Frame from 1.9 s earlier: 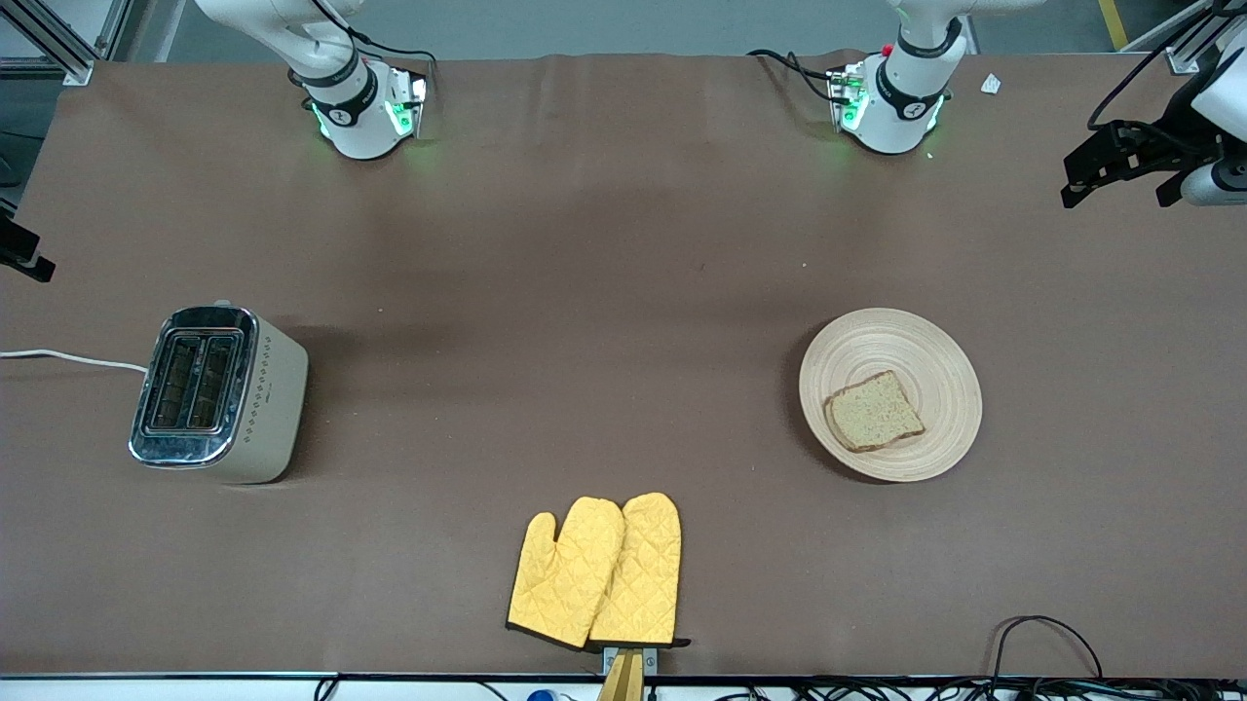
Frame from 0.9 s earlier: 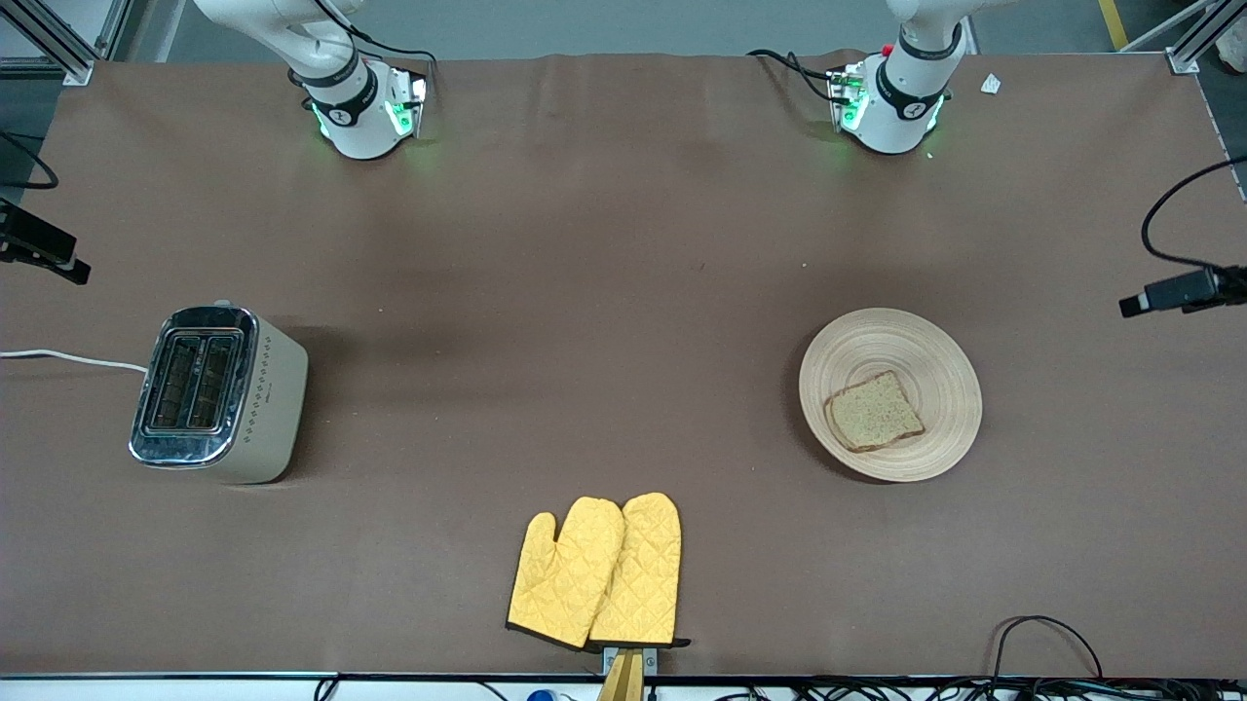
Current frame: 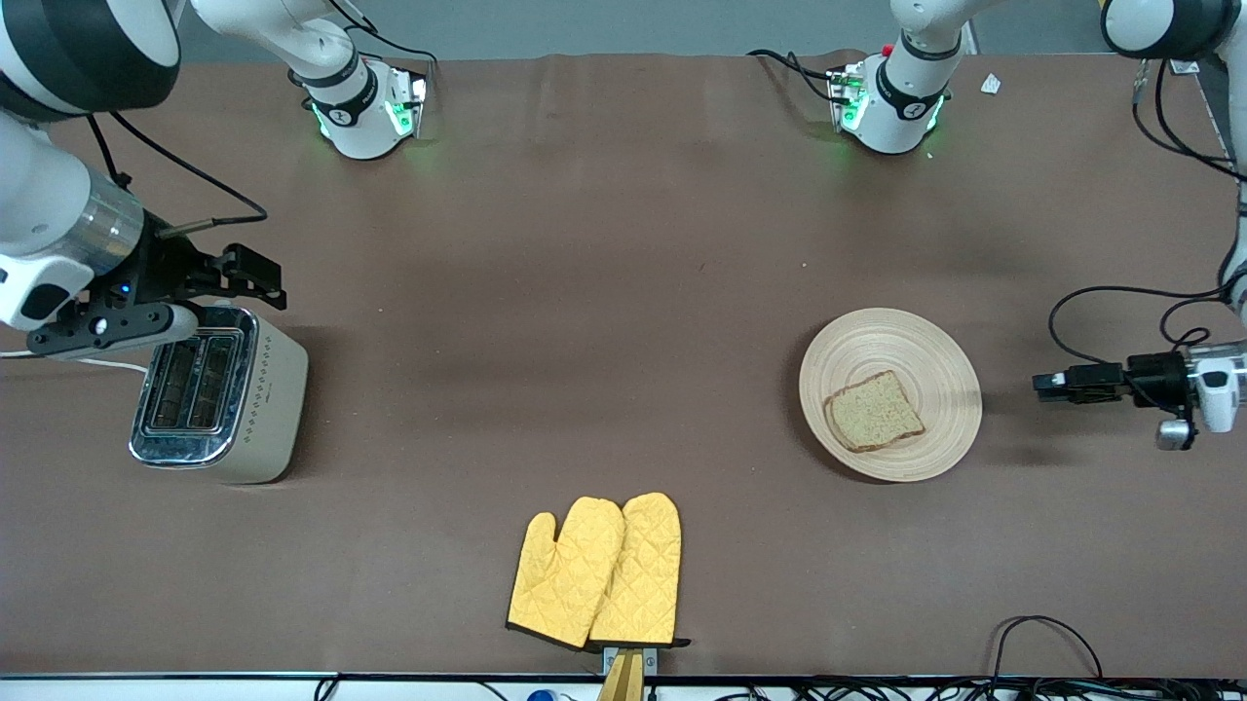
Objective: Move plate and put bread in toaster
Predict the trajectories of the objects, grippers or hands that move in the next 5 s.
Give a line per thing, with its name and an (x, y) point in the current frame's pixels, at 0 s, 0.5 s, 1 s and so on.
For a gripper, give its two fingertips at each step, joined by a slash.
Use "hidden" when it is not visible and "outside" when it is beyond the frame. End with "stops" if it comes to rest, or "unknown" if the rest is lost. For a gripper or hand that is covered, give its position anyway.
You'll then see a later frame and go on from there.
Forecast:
round wooden plate: (890, 393) (890, 393) (889, 393) (869, 403) (715, 406) (590, 395) (560, 386) stops
slice of bread: (873, 411) (873, 411) (871, 411) (854, 422) (696, 425) (571, 414) (541, 404) stops
robot's left gripper: (1033, 384)/(1038, 396) (987, 390)/(988, 396) (968, 395)/(969, 399) (950, 407)/(950, 408) (818, 420)/(819, 421) (649, 398)/(651, 399) (638, 393)/(640, 394) (661, 408)/(676, 415) (798, 459)/(831, 467) (908, 382)/(972, 384) (1071, 304)/(1154, 298)
robot's right gripper: (208, 320)/(282, 304) (228, 332)/(299, 318) (231, 332)/(301, 319) (233, 335)/(303, 321) (233, 336)/(303, 322) (285, 391)/(350, 382) (373, 414)/(432, 401) (438, 418)/(493, 409) (481, 407)/(518, 400) (491, 407)/(513, 402) (494, 405)/(514, 402)

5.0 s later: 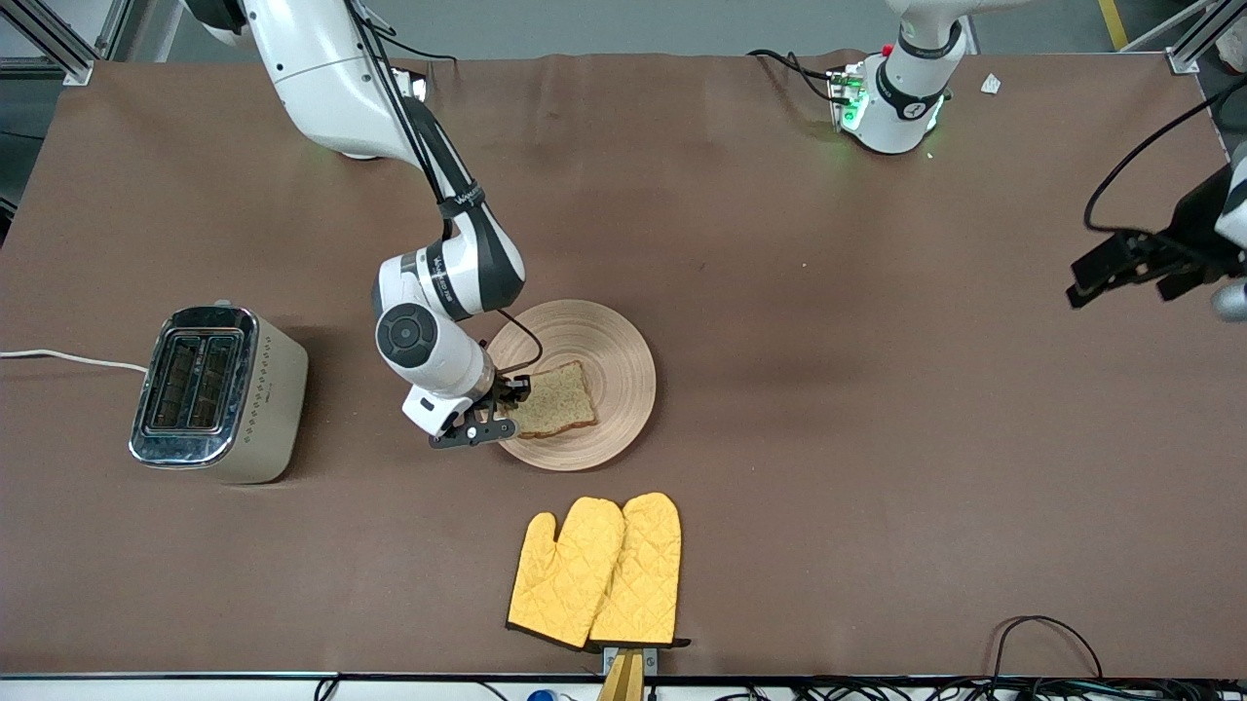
slice of bread: (548, 401) (548, 401) (548, 401) (548, 401) (528, 401) (462, 400) (396, 399) (283, 379) (218, 378) (194, 384) (191, 386)
robot's left gripper: (1073, 302)/(1157, 295) (1096, 224)/(1185, 220) (1085, 225)/(1172, 222) stops
robot's right gripper: (494, 405)/(514, 402) (495, 407)/(513, 404) (497, 407)/(512, 404) (503, 405)/(510, 404) (506, 405)/(507, 405) (491, 399)/(492, 398) (392, 393)/(393, 392) (253, 356)/(255, 356) (171, 330)/(172, 330) (134, 353)/(135, 353) (129, 353)/(130, 354)

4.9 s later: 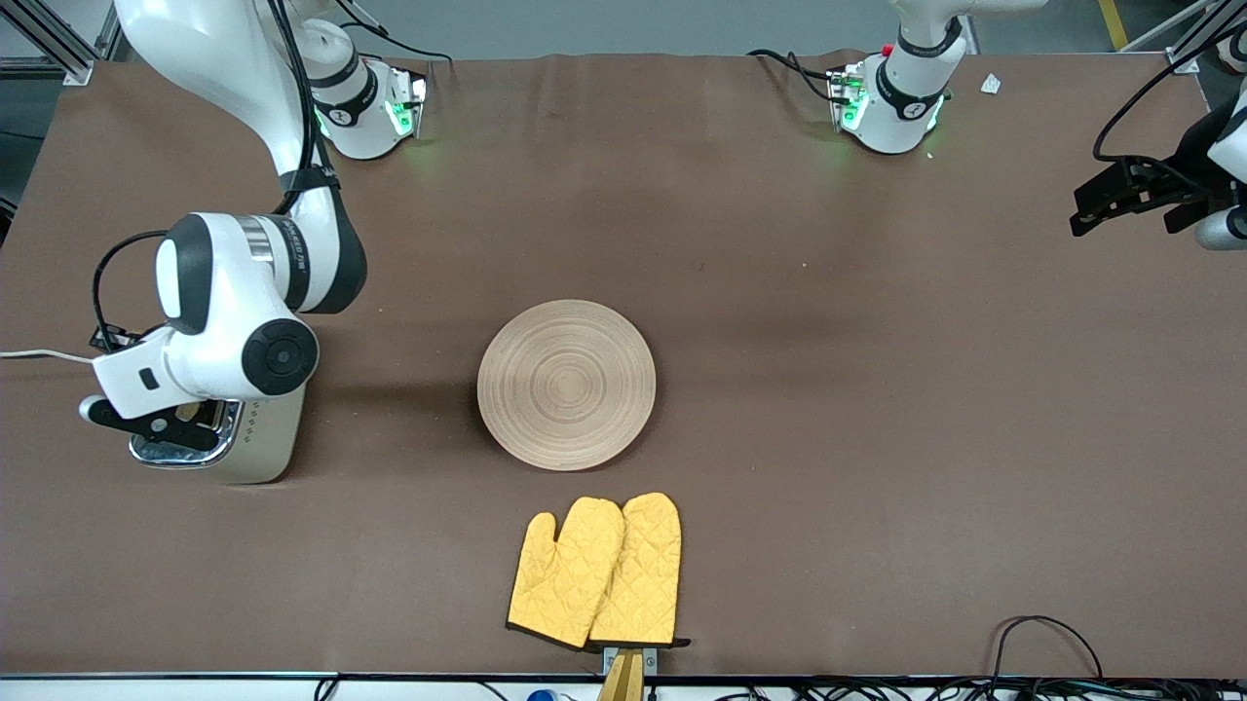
robot's right gripper: (127, 354)/(128, 354) (138, 349)/(139, 350) (138, 345)/(139, 346) (150, 350)/(151, 351) (159, 351)/(170, 354) (168, 360)/(232, 375) (107, 349)/(200, 364) (4, 276)/(104, 279) outside/(72, 194) outside/(76, 175) (40, 245)/(122, 245)

